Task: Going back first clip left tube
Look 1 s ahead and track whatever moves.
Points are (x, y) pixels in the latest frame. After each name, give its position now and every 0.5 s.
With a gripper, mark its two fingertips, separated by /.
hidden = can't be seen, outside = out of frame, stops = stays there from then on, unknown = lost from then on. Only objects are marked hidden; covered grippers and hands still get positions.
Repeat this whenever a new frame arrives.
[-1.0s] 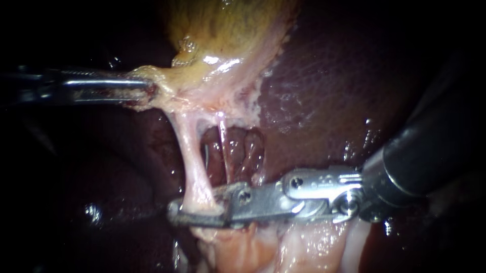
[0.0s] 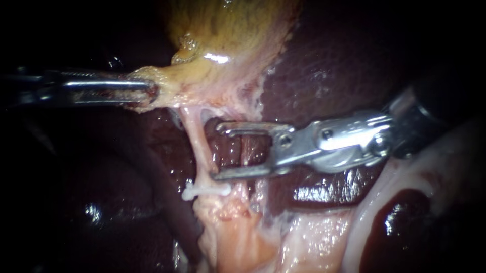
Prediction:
thick pink tube: (200, 152) (203, 152) (211, 153)
left gripper: (156, 89)/(155, 99) (161, 88)/(160, 98) (179, 88)/(178, 98)
right gripper: (218, 127)/(213, 176) (278, 125)/(278, 176) (303, 124)/(305, 175)

